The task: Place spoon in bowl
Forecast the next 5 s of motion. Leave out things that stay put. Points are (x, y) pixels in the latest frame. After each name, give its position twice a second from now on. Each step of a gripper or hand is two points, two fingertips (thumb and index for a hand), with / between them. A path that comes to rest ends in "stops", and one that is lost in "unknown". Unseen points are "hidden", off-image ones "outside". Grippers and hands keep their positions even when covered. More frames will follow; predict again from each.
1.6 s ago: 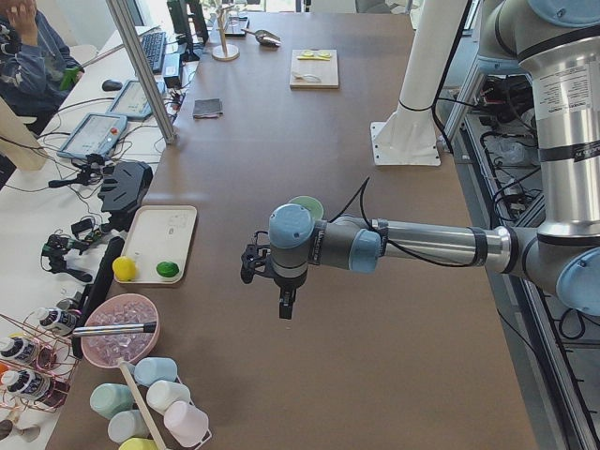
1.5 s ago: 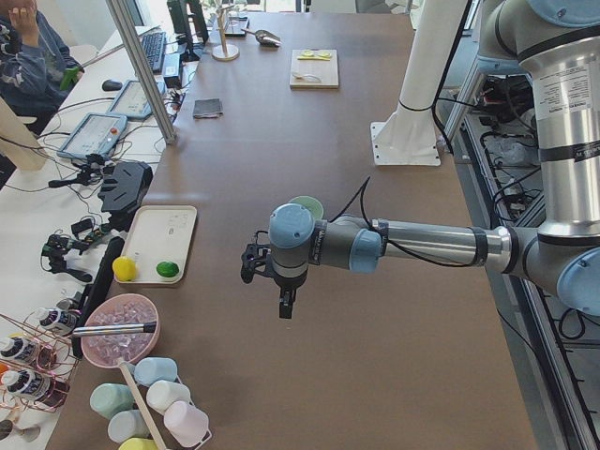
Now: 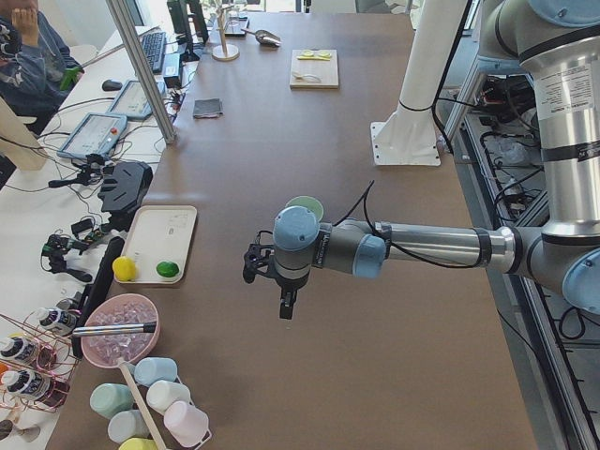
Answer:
green bowl: (304, 212) (304, 212) (304, 212) (304, 212) (304, 212) (304, 212) (304, 212) (304, 212) (302, 192) (301, 169) (304, 146)
hand on the left: (16, 17)/(21, 8) (31, 23)/(41, 17) (42, 27)/(53, 23) (43, 27)/(51, 25) (48, 29)/(53, 29) (55, 35)/(62, 37) (63, 41)/(71, 45) (65, 41)/(71, 45) (58, 71)/(62, 76) (50, 106)/(51, 113) (45, 127)/(44, 134)
robot's left gripper: (286, 313)/(292, 280) (284, 310)/(291, 279) (285, 310)/(293, 278) (286, 308)/(293, 276) (286, 280)/(292, 251) (294, 253)/(297, 228) (302, 240)/(306, 218) (302, 236)/(306, 219) (304, 227)/(304, 225) (300, 198)/(300, 197) (306, 155)/(306, 154)
robot's right gripper: (309, 17)/(307, 10) (309, 18)/(307, 11) (309, 17)/(307, 11) (308, 17)/(306, 11) (307, 18)/(305, 13) (303, 27)/(301, 22) (307, 33)/(303, 29) (308, 36)/(304, 31) (309, 37)/(305, 33) (310, 41)/(306, 37) (311, 51)/(309, 47)

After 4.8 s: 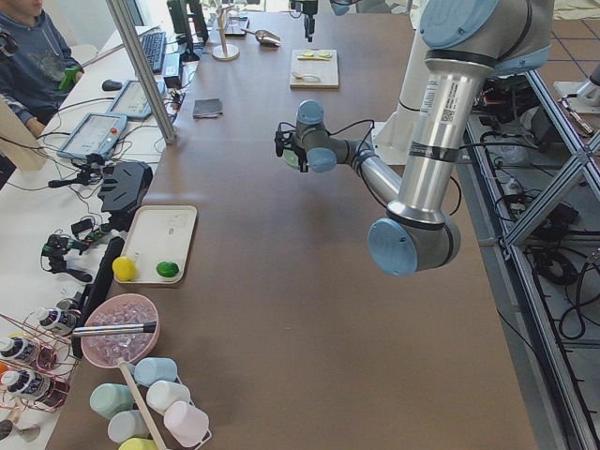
green bowl: (300, 156) (309, 133) stops
white spoon: (305, 76) (305, 76) (305, 76) (305, 76) (305, 76) (305, 76) (305, 76) (305, 76) (301, 75) (303, 80) (312, 93)
hand on the right: outside (52, 40)/(50, 45) (49, 22)/(49, 21) (46, 8)/(48, 2) (47, 12)/(47, 4) (47, 15)/(47, 6) (47, 18)/(48, 9) (47, 23)/(47, 15) (47, 26)/(48, 19) stops
robot's left gripper: (301, 171)/(301, 170) (311, 144)/(311, 144) (311, 143)/(311, 143) (310, 144)/(309, 143) (309, 144)/(309, 142) (309, 149)/(308, 135) (309, 149)/(308, 134) (309, 149)/(307, 133) (308, 146)/(307, 130) (300, 157)/(301, 140) (284, 181)/(288, 164)
robot's right gripper: (311, 46)/(308, 42) (312, 61)/(310, 55) (313, 73)/(313, 67) (309, 77)/(310, 71) (306, 79)/(308, 72) (307, 80)/(308, 74) (308, 81)/(308, 78) (308, 81)/(308, 80) (306, 79)/(306, 78) (303, 86)/(303, 86) (319, 111)/(319, 110)

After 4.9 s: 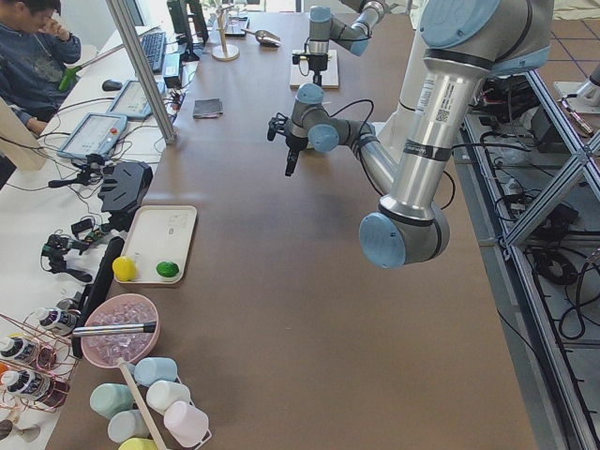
white spoon: (312, 91) (313, 104) (313, 117) (313, 127) (314, 130) stops
hand on the left: (47, 125)/(46, 133) (47, 125)/(46, 133) (47, 125)/(46, 133) (47, 125)/(46, 133) (47, 125)/(46, 133) (47, 125)/(46, 133) (53, 110)/(56, 117) (62, 92)/(68, 96) (67, 80)/(77, 82) stops
hand on the right: (44, 28)/(45, 22) (46, 27)/(46, 21) (47, 27)/(48, 20) (48, 26)/(48, 19) (46, 23)/(46, 16) (44, 20)/(44, 13) (42, 18)/(40, 10) stops
robot's left gripper: (287, 177)/(291, 160) (274, 194)/(281, 176) (274, 193)/(280, 175) (273, 193)/(279, 175) (267, 222)/(277, 202) (270, 274)/(282, 248) (276, 295)/(284, 266) (274, 304)/(280, 273) (276, 308)/(282, 276) (283, 311)/(288, 279) (281, 315)/(285, 282)
robot's right gripper: (316, 107)/(316, 107) (326, 127)/(326, 126) (320, 130)/(320, 129) (310, 121)/(312, 116) (290, 79)/(290, 73) (286, 47)/(284, 40) (291, 30)/(289, 23) (292, 25)/(290, 19) (291, 23)/(289, 15) stops

